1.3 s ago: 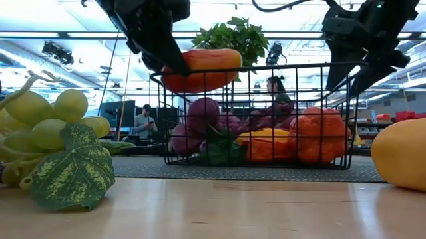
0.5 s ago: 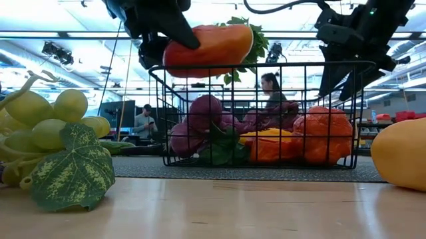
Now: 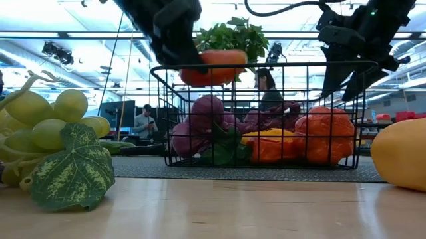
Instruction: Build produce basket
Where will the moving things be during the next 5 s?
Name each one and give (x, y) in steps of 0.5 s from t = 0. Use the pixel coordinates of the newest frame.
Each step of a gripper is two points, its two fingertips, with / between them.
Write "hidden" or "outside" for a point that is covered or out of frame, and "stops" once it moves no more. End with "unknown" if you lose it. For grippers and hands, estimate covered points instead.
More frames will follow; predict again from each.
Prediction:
red-orange mango: (213, 68) (209, 74) (205, 80) (202, 85) (205, 86) (210, 91) (219, 103) (227, 111) (230, 114) stops
black wire basket: (264, 116) (255, 116) (246, 116) (240, 116) stops
purple beet bunch: (225, 129) (220, 129) (214, 129) (210, 129) (211, 129) (211, 130) (210, 130) stops
yellow-orange pepper: (272, 145) (265, 145) (258, 145) (253, 145) stops
large bumpy orange fruit: (324, 135) (316, 135) (307, 135) (301, 135) stops
robot's left gripper: (198, 79)/(203, 72) (185, 97)/(189, 92) (175, 98)/(178, 91) (187, 94)/(189, 89) (189, 97)/(192, 93) (192, 95)/(198, 90) (192, 93)/(198, 86) (173, 63)/(174, 59) (131, 91)/(130, 94) (134, 121)/(134, 122) (148, 134)/(149, 133)
robot's right gripper: (325, 97)/(345, 102) (308, 94)/(328, 100) (297, 91)/(316, 99) (298, 89)/(317, 98) (312, 83)/(330, 99) (312, 95)/(330, 107) (303, 85)/(320, 97) (303, 85)/(319, 96) (302, 69)/(317, 84) (293, 42)/(305, 64) (290, 24)/(299, 42)

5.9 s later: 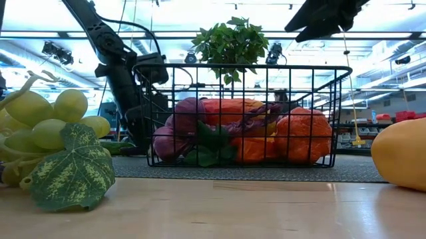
dark slender eggplant: (149, 151) (160, 116) (202, 49) (225, 65) hidden hidden hidden hidden hidden hidden hidden
green cucumber: (108, 148) (108, 148) (108, 148) (108, 148) (108, 148) (108, 148) (108, 148) (115, 137) (134, 111) (155, 87) (187, 73)
robot's left gripper: (149, 153)/(151, 152) (155, 117)/(156, 117) (195, 56)/(195, 53) (206, 72)/(208, 66) (161, 92)/(166, 87) (115, 116)/(116, 116) (97, 135)/(104, 134) (89, 149)/(99, 150) (113, 143)/(118, 143) (162, 82)/(166, 79) (196, 55)/(198, 47)
robot's right gripper: (287, 31)/(296, 41) (287, 43)/(297, 47) (286, 45)/(296, 47) (279, 31)/(287, 38) (275, 33)/(286, 45) (273, 41)/(285, 53) (261, 64)/(275, 72) (258, 68)/(271, 76) (259, 69)/(271, 76) (275, 45)/(285, 58) (284, 38)/(295, 52)

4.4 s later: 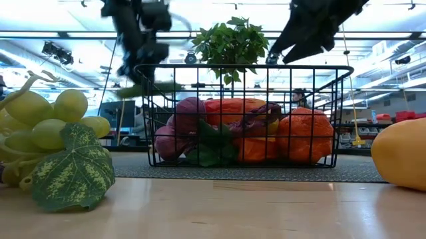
green cucumber: (148, 90) (180, 76) (212, 62) (222, 95) (223, 104) stops
robot's left gripper: (149, 95)/(154, 93) (195, 54)/(197, 47) (217, 62)/(219, 54) (217, 71)/(222, 61) (207, 48)/(208, 36) (196, 55)/(197, 47) (175, 52)/(174, 38) (159, 46)/(154, 27) (158, 49)/(154, 30) (158, 49)/(153, 31) (156, 51)/(152, 33)
robot's right gripper: (272, 53)/(283, 63) (283, 40)/(294, 52) (287, 40)/(297, 54) (291, 29)/(300, 47) (321, 45)/(325, 65) (368, 23)/(359, 55) outside outside outside outside (367, 9)/(351, 41)

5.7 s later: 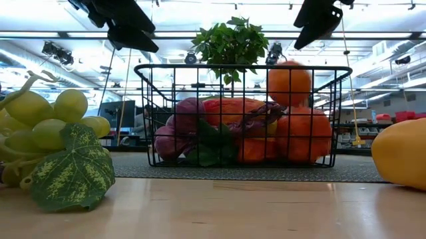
round orange fruit: (289, 84) (293, 88) (296, 92) (299, 95) stops
yellow mango: (409, 154) (409, 154) (409, 154) (410, 154) (412, 155) (404, 142) (338, 90) (273, 37) (272, 91) (277, 94) (277, 94)
robot's left gripper: (157, 50)/(153, 30) (175, 23)/outside (174, 9)/outside (177, 2)/outside (179, 1)/outside (177, 9)/outside (176, 11)/outside (176, 11)/outside (172, 19)/outside (164, 26)/outside (137, 15)/outside
robot's right gripper: (297, 27)/(297, 49) (326, 1)/(323, 46) (408, 26)/(400, 76) outside (397, 148)/outside outside (313, 6)/(327, 41) (253, 33)/(266, 53) (258, 20)/(275, 59) outside/(361, 34) outside

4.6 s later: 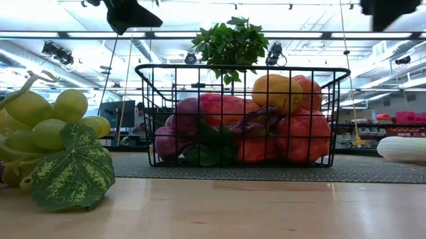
green cucumber: hidden hidden hidden hidden hidden hidden (313, 54) (233, 45) (214, 75) (200, 91) (200, 91)
green grape bunch with leaves: (53, 145) (53, 145) (53, 145) (53, 145) (53, 145) (53, 145) (53, 145) (53, 145) (53, 145) (61, 135) (79, 122)
robot's left gripper: (161, 23)/outside (117, 24)/outside (35, 22)/outside (1, 62)/outside (5, 82)/outside (22, 90)/outside (31, 75)/outside (16, 72)/outside (17, 111)/outside (79, 119)/outside (111, 129)/(63, 132)
robot's right gripper: outside/(377, 30) outside outside outside outside outside (348, 57)/(335, 57) (257, 45)/(255, 45) (254, 63)/(249, 64) (264, 38)/(262, 48) (292, 25)/(288, 36)

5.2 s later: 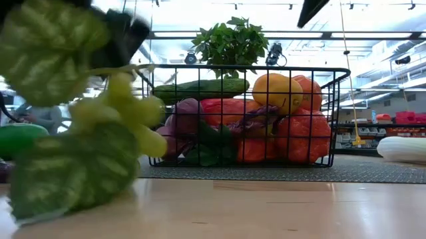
green grape bunch with leaves: (87, 119) (90, 125) (93, 124) (114, 118) (151, 93) (189, 68) (214, 54) (193, 86) stops
robot's left gripper: (134, 81)/(110, 77) (147, 45)/(136, 40) (143, 88)/(70, 78) (152, 146)/(82, 155) (156, 102)/(130, 100) (233, 33)/(232, 28) (193, 65)/(187, 54) (130, 66)/(113, 60) (123, 28)/(120, 18) (87, 52)/(88, 45) (21, 105)/(36, 106)
robot's right gripper: (302, 18)/(299, 29) outside/(324, 5) outside/(332, 9) outside/(348, 3) outside outside outside outside/(367, 20) (344, 3)/(342, 27) (326, 19)/(328, 44) (322, 16)/(323, 39)

